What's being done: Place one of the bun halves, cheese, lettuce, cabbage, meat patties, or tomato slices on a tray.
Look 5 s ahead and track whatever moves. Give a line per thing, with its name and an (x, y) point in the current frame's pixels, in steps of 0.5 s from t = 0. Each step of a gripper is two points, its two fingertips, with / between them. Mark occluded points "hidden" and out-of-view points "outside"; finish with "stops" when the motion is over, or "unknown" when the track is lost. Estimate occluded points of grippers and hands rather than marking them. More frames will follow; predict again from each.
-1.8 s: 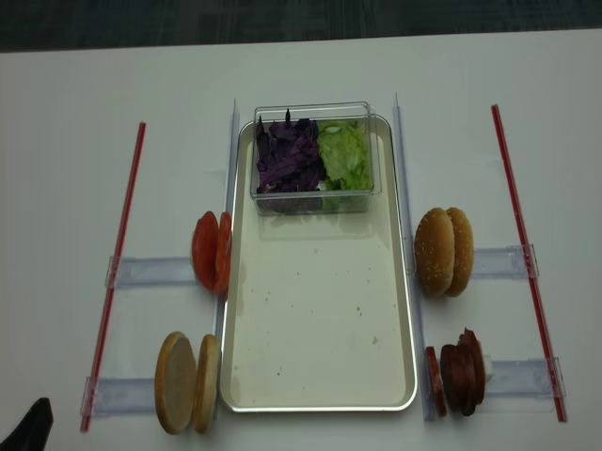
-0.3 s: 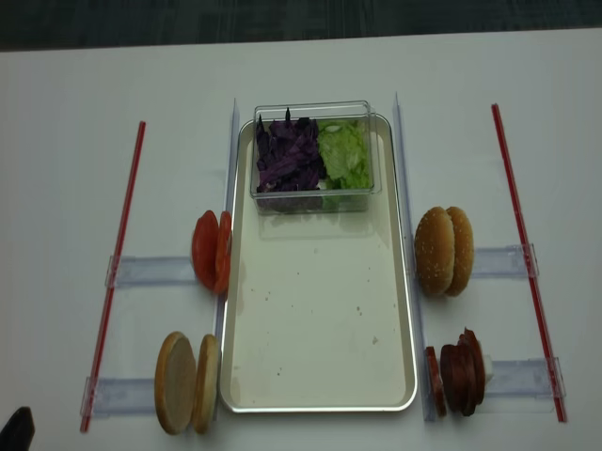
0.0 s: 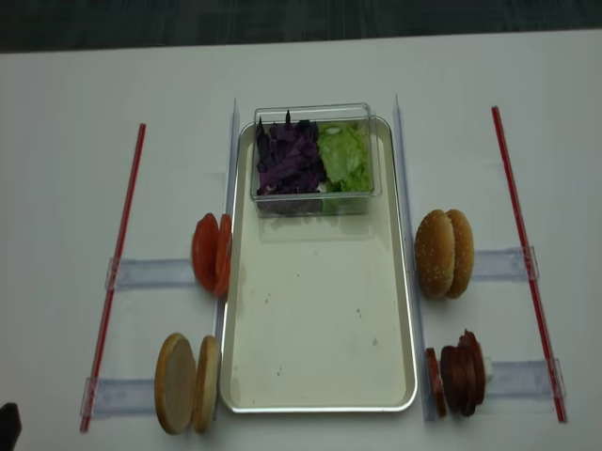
black gripper: (9, 405)/(15, 406) (26, 372)/(32, 374) (51, 345)/(56, 346) (90, 333)/(95, 331) (126, 333)/(131, 329) (149, 333)/(153, 329) (158, 344)/(166, 332) (181, 362)/(193, 342) (197, 362)/(217, 334) (196, 374)/(227, 358) (188, 376)/(236, 375)

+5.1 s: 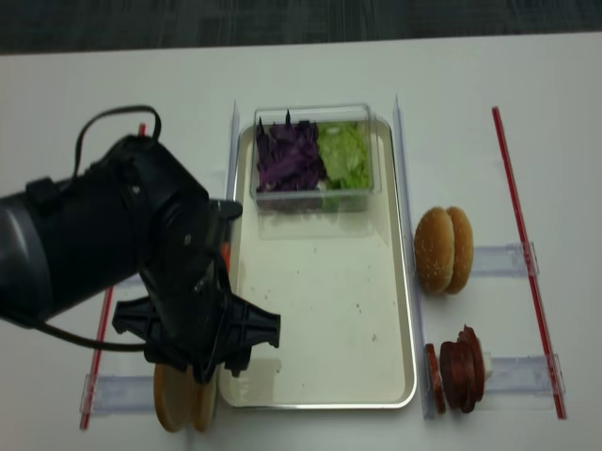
plain bun half: (207, 383) (207, 383) (207, 383) (205, 384) (201, 385) (206, 373) (232, 324) (232, 314) (247, 297) (267, 277) (285, 270)
black gripper: (181, 368)/(236, 372) (179, 367)/(233, 374) (182, 373)/(228, 380) (190, 375)/(218, 381) (192, 378)/(209, 382) (198, 367)/(213, 370) (222, 318)/(236, 321) (220, 306)/(232, 307) (235, 288)/(246, 288) (253, 272)/(264, 267) (268, 265)/(277, 259)

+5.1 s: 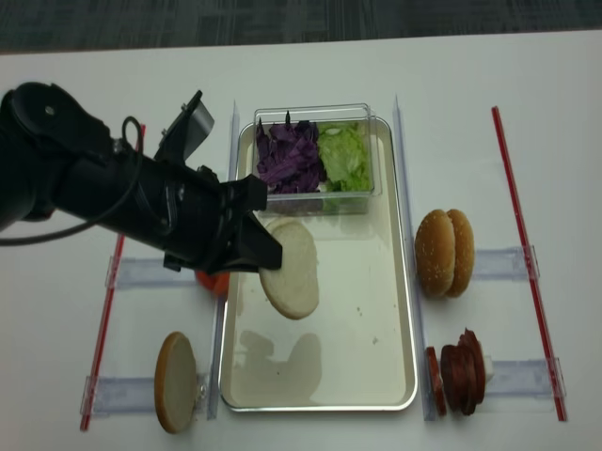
plain bun half: (289, 269) (311, 267) (330, 277) (328, 285) (330, 303) (329, 307) (329, 311) (328, 314) (324, 316) stops
black gripper: (271, 264)/(280, 257) (292, 267)/(301, 256) (309, 278)/(319, 268) (308, 287)/(318, 277) (311, 303)/(322, 291) (309, 307)/(327, 288) (308, 312)/(333, 285) (302, 315)/(334, 283) (278, 309)/(318, 286) (248, 293)/(293, 279) (209, 266)/(259, 261)

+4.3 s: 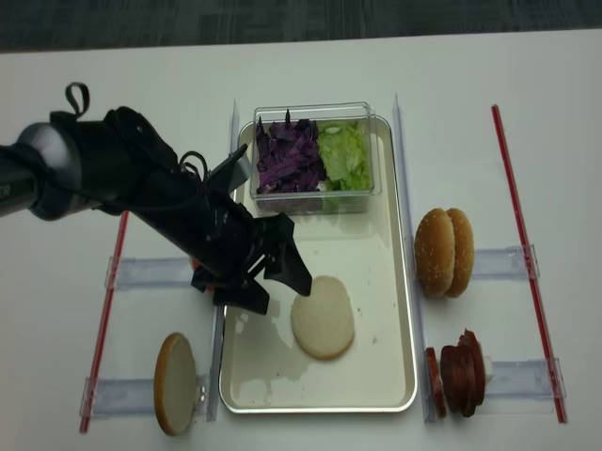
black gripper: (265, 305)/(309, 288) (226, 278)/(274, 269) (187, 251)/(239, 250) (147, 224)/(205, 232) (112, 220)/(171, 226) (87, 224)/(140, 227) (94, 257)/(115, 256) (71, 310)/(95, 293) (67, 369)/(83, 342) (63, 428)/(72, 391) (59, 425)/(65, 406)

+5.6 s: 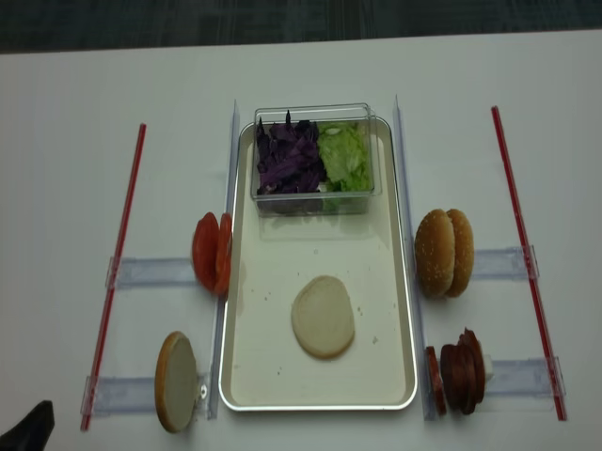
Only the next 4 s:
black gripper: (45, 402)/(51, 404) (39, 409)/(44, 410) (54, 415)/(59, 417) (47, 411)/(53, 413) stops

